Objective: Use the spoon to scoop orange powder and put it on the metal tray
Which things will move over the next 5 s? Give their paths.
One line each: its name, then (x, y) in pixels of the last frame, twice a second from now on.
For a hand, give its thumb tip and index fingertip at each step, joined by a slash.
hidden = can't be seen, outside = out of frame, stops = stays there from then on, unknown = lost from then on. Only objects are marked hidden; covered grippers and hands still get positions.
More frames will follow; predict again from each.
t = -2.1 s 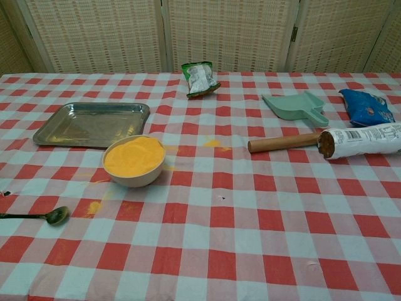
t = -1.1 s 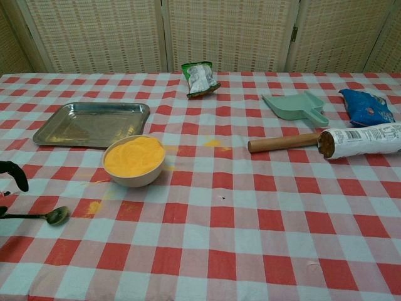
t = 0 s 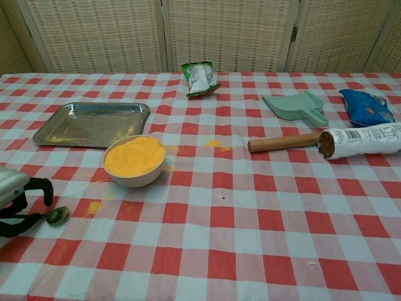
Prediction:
dark metal spoon: (34, 216) (34, 216) (34, 216) (33, 214) (31, 199) (41, 166) (90, 147) (117, 150) (124, 154) stops
left robot hand: (38, 216)/(48, 204) (39, 218)/(48, 208) (40, 218)/(46, 211) (39, 217)/(43, 212) (37, 203)/(41, 197) (49, 170)/(53, 163) (97, 151)/(101, 145) (120, 150)/(129, 138) (120, 146)/(135, 125) (90, 140)/(98, 131) (85, 147)/(98, 132)

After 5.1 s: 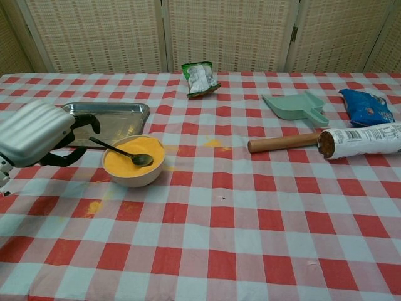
left robot hand: (84, 149)/(98, 132) (88, 146)/(99, 133) (90, 145)/(97, 136) (91, 145)/(96, 138) (90, 145)/(94, 139) (88, 146)/(91, 141) (86, 148)/(92, 140) (85, 151)/(93, 141) (84, 153)/(92, 144) (85, 155)/(93, 145) (86, 155)/(92, 147)

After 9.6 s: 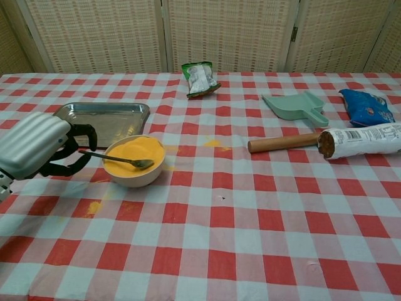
dark metal spoon: (118, 160) (117, 161) (115, 162) (114, 163) (110, 159) (109, 154) (111, 154) (112, 155) (116, 147) (116, 145) (115, 153)
left robot hand: (88, 156)/(93, 150) (87, 157)/(91, 152) (86, 159)/(88, 154) (85, 161)/(87, 156) (81, 154)/(84, 150) (80, 145)/(83, 141) (83, 144)/(86, 140) (83, 146)/(87, 142) (88, 139)/(91, 135) (87, 138)/(90, 133) (86, 145)/(89, 141)

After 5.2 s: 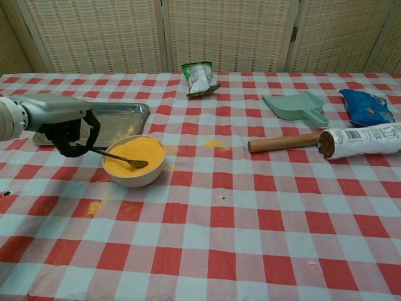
dark metal spoon: (114, 157) (118, 145) (118, 136) (117, 141) (114, 150) (113, 138) (111, 138) (107, 142) (108, 143) (100, 153) (105, 155)
left robot hand: (86, 149)/(89, 145) (89, 139)/(92, 135) (90, 131)/(93, 127) (89, 139)/(92, 134) (85, 146)/(89, 142) (85, 134)/(88, 130) (83, 132)/(86, 128) (79, 136)/(83, 132) (80, 134)/(83, 129) (71, 142)/(75, 137) (77, 143)/(81, 138)

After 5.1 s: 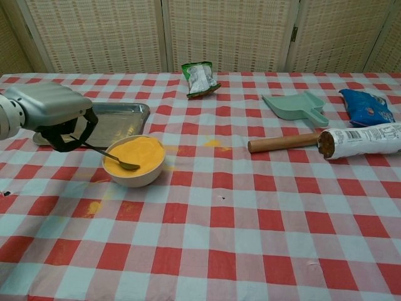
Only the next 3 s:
dark metal spoon: (107, 156) (111, 146) (109, 140) (101, 155) (99, 131) (92, 114) (95, 124)
left robot hand: (79, 144)/(83, 139) (84, 134)/(87, 129) (80, 131)/(84, 126) (70, 144)/(74, 140) (69, 123)/(73, 119) (66, 109)/(70, 105) (72, 115)/(82, 102)

